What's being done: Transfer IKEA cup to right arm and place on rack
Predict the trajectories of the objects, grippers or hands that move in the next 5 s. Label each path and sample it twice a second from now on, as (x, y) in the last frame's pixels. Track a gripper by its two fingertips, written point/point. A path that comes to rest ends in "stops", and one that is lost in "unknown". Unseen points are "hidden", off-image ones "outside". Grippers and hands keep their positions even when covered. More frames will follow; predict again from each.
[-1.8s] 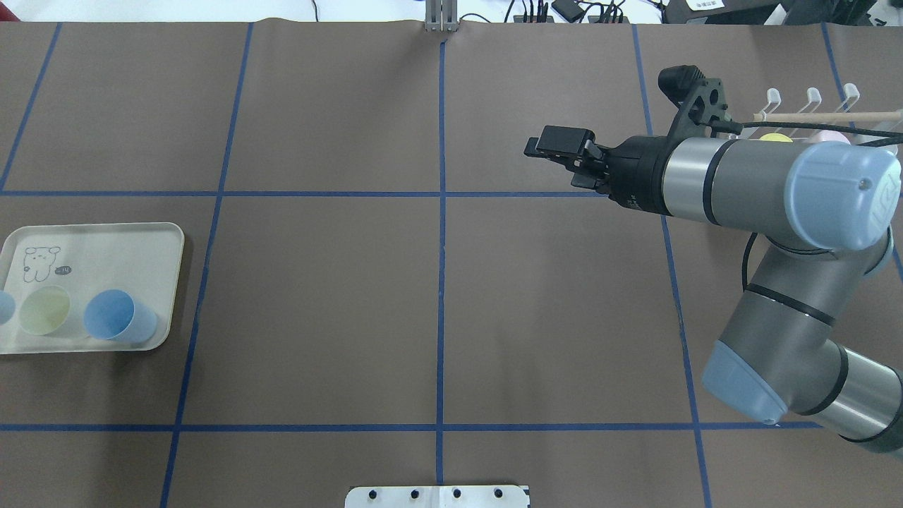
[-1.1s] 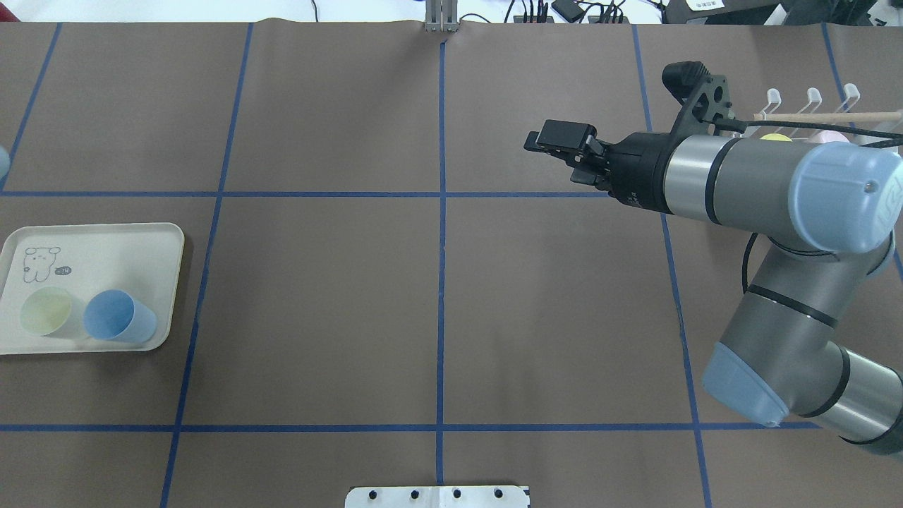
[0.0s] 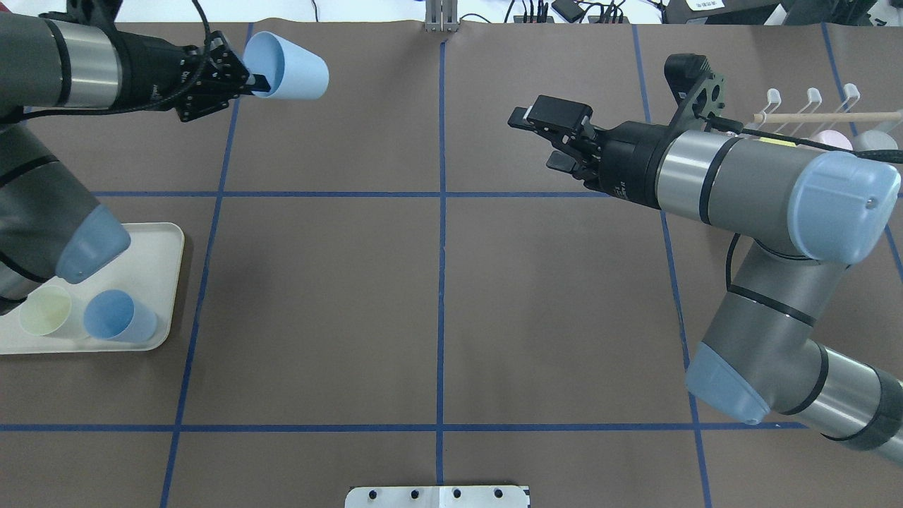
light blue cup: (286, 68) (352, 46) (373, 20) (390, 24) (411, 34) (430, 47) (440, 60) (449, 71) (461, 77) (473, 83) (475, 85)
robot's left gripper: (265, 87)/(266, 85) (343, 76)/(344, 74) (369, 55)/(368, 52) (392, 58)/(390, 55) (417, 73)/(416, 70) (435, 85)/(434, 82) (444, 98)/(443, 95) (451, 106)/(450, 104) (466, 111)/(465, 108) (476, 118)/(475, 115) (479, 124)/(477, 121)
robot's right gripper: (514, 119)/(548, 157) (491, 101)/(514, 149) (467, 79)/(487, 135) (458, 61)/(477, 121) (457, 57)/(476, 118) (458, 59)/(477, 118) (462, 55)/(480, 115) (468, 47)/(486, 107) stops

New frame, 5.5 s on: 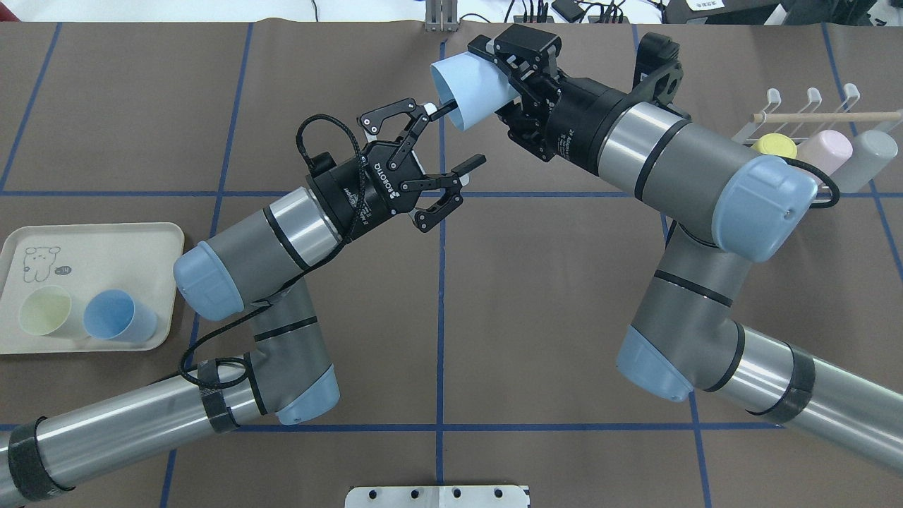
light blue cup: (477, 87) (506, 62) (569, 25) (678, 17) (802, 33) (857, 40) (871, 39) (872, 42) (867, 56) (859, 69) (848, 82)
robot's left gripper: (482, 151)/(461, 105) (476, 166)/(445, 98) (467, 159)/(449, 96) (452, 146)/(462, 96) (428, 147)/(445, 101) stops
robot's right gripper: (475, 46)/(484, 94) (492, 29)/(504, 74) outside/(581, 29) outside (789, 12)/(839, 12) (840, 27)/(887, 25) (851, 23)/(894, 21) (853, 30)/(897, 27) (845, 45)/(888, 41) (840, 60)/(882, 56) (839, 66)/(881, 62)

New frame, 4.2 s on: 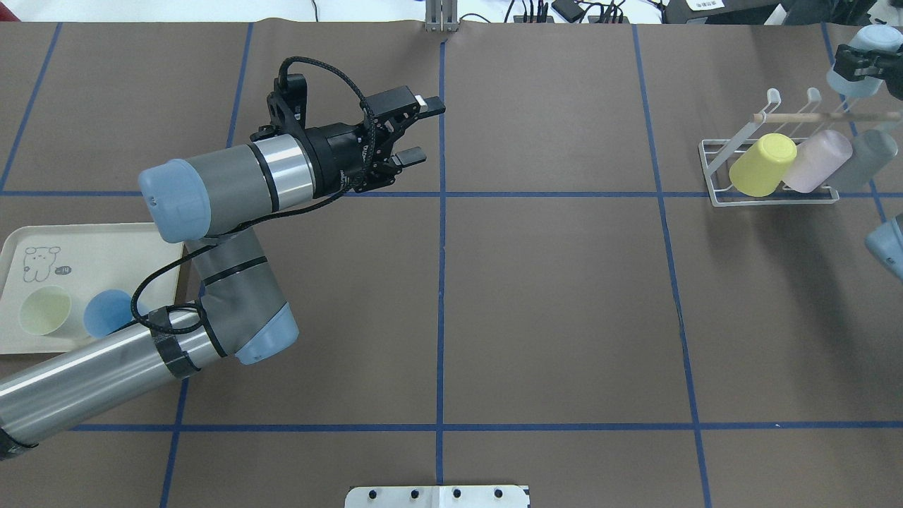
light blue cup: (865, 62) (854, 74) (844, 87) (833, 99) stops
robot's left gripper: (425, 151)/(442, 107) (425, 152)/(442, 107) (425, 152)/(442, 107) (426, 151)/(443, 106) (399, 125)/(419, 75) (295, 131)/(318, 97) (152, 142)/(178, 128) (83, 166)/(117, 166) (19, 196)/(60, 208) outside/(35, 241) outside/(30, 294)
robot's right gripper: (840, 52)/(883, 47) (840, 64)/(882, 59) (836, 69)/(889, 63) (829, 69)/(885, 63) (818, 57)/(873, 49) (822, 25)/(879, 21) (776, 9)/(819, 29) (686, 24)/(715, 63) (656, 24)/(680, 71) (650, 27)/(674, 74) (649, 28)/(673, 74)

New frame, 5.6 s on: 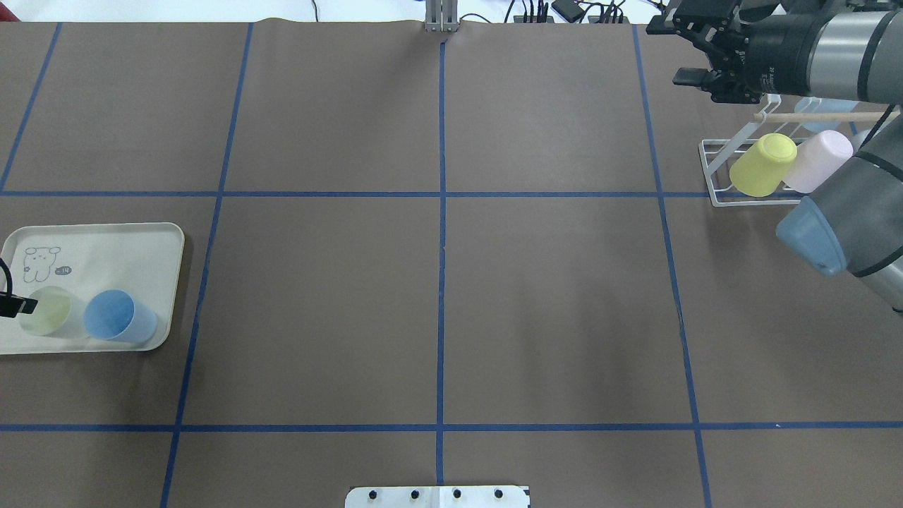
pale cream cup: (54, 312) (54, 312) (54, 312) (54, 312) (51, 310) (41, 294) (22, 216) (46, 103) (177, 53) (290, 59) (401, 72)
robot's left gripper: outside/(33, 307) outside/(38, 304) (8, 291)/(45, 307) (21, 296)/(49, 309) (30, 300)/(48, 308) (27, 294)/(28, 295) outside (22, 102)/(23, 102) (152, 55)/(153, 55) (282, 70)/(283, 69) (388, 97)/(388, 95)
robot's right gripper: (649, 29)/(674, 75) (650, 30)/(675, 76) (651, 31)/(675, 77) (652, 32)/(677, 78) (652, 32)/(677, 78) (653, 32)/(677, 78) (652, 28)/(676, 76) (651, 27)/(672, 76) (644, 29)/(664, 79) (635, 29)/(655, 80) (597, 19)/(611, 79)

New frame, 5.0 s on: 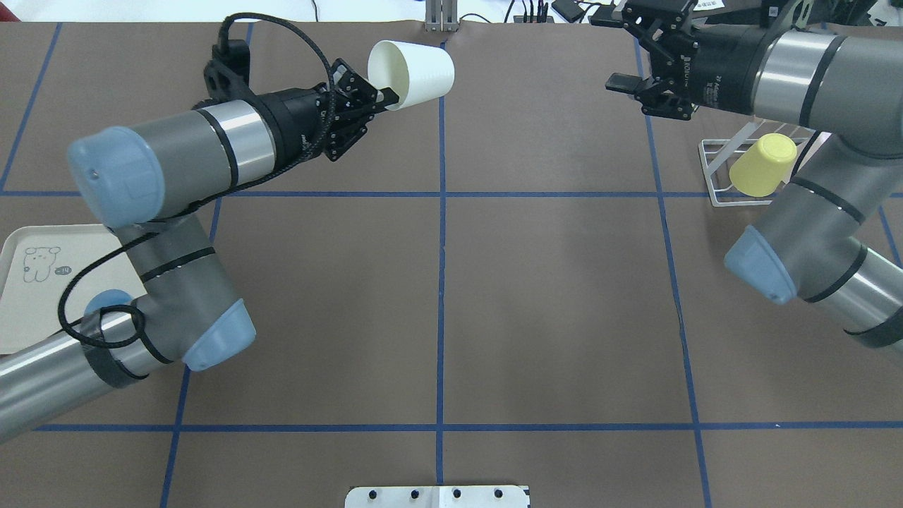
pale cream cup: (411, 73) (456, 72) (480, 69) (478, 67) (437, 49) (412, 47) (402, 46) (423, 54) (441, 63) (448, 69) (453, 74)
robot's left gripper: (396, 97)/(396, 96) (466, 107)/(466, 105) (473, 103)/(473, 102) (473, 100)/(472, 99) (428, 81)/(428, 80) (389, 71)/(389, 70) (393, 77)/(393, 75) (417, 87)/(417, 85) (431, 94)/(430, 92) (439, 106)/(439, 104) (444, 110)/(443, 109)
robot's right gripper: (593, 20)/(606, 79) (571, 22)/(574, 87) (566, 29)/(568, 93) (537, 44)/(542, 105) (510, 43)/(518, 103) (476, 36)/(487, 97) (466, 37)/(479, 98) (459, 36)/(472, 96) stops

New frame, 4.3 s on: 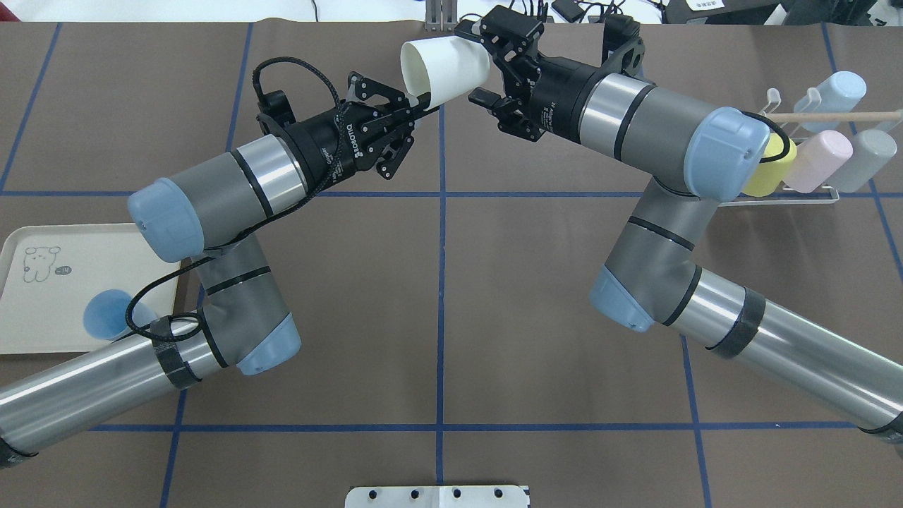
pale cream cup: (446, 68) (452, 73) (457, 78) (460, 80) (459, 77) (465, 67) (539, 24) (666, 3) (759, 8) (812, 25) (823, 43)
robot's left gripper: (436, 101)/(436, 99) (442, 110)/(442, 108) (447, 111)/(447, 109) (451, 112)/(450, 110) (459, 120)/(455, 95) (452, 139)/(440, 71) (449, 132)/(436, 63) (430, 103)/(417, 33) (401, 104)/(399, 41) (374, 114)/(391, 63) (347, 114)/(380, 69)
robot's right gripper: (460, 31)/(472, 91) (459, 30)/(472, 91) (458, 29)/(470, 90) (456, 29)/(469, 89) (455, 34)/(464, 78) (464, 22)/(472, 66) outside/(548, 23) outside outside outside/(848, 1) (812, 25)/(852, 27)

